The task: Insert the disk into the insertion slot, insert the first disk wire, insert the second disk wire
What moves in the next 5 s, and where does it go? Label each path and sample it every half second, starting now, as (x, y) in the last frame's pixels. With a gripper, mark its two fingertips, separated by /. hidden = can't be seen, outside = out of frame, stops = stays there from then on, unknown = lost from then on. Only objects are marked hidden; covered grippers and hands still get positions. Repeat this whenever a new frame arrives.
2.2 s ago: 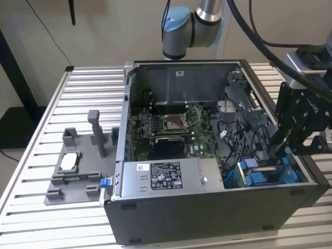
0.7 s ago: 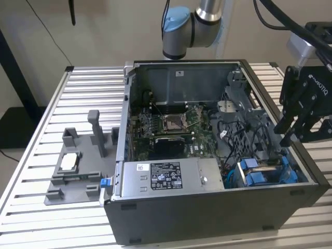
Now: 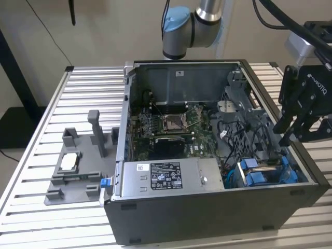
gripper: (282, 119)/(286, 130) (277, 120)/(281, 130) (269, 118)/(273, 129) (263, 114)/(267, 124) (257, 107)/(261, 117) (253, 105)/(256, 114) (252, 104)/(255, 114) (252, 106)/(256, 115) (250, 103)/(254, 112) (249, 104)/(252, 112) (247, 106)/(251, 114)

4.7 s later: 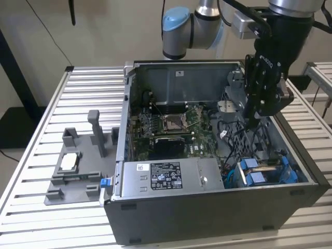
gripper: (248, 105)/(252, 113) (246, 107)/(250, 115) (244, 108)/(248, 116) (240, 108)/(244, 116) (239, 109)/(243, 117) (239, 109)/(243, 117) (241, 111)/(242, 114) (241, 112)/(242, 114) (241, 112)/(242, 114) (243, 114)/(244, 116) (245, 117)/(247, 119)

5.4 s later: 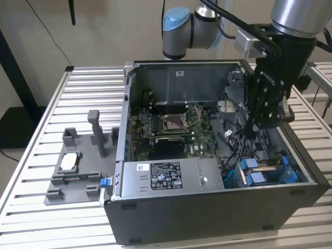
black disk cable with white tag: (231, 137) (232, 139) (234, 140) (236, 141) (237, 141) (238, 141) stops
gripper: (247, 120)/(248, 122) (249, 123)/(250, 126) (251, 127)/(252, 130) (253, 131)/(255, 133) (255, 132)/(257, 135) (257, 133)/(259, 136) stops

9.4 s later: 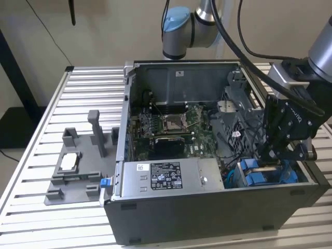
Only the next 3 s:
gripper: (263, 139)/(264, 142) (263, 140)/(264, 142) (263, 139)/(264, 143) (263, 137)/(265, 143) (265, 134)/(267, 140) (266, 132)/(269, 138) (268, 129)/(270, 136)

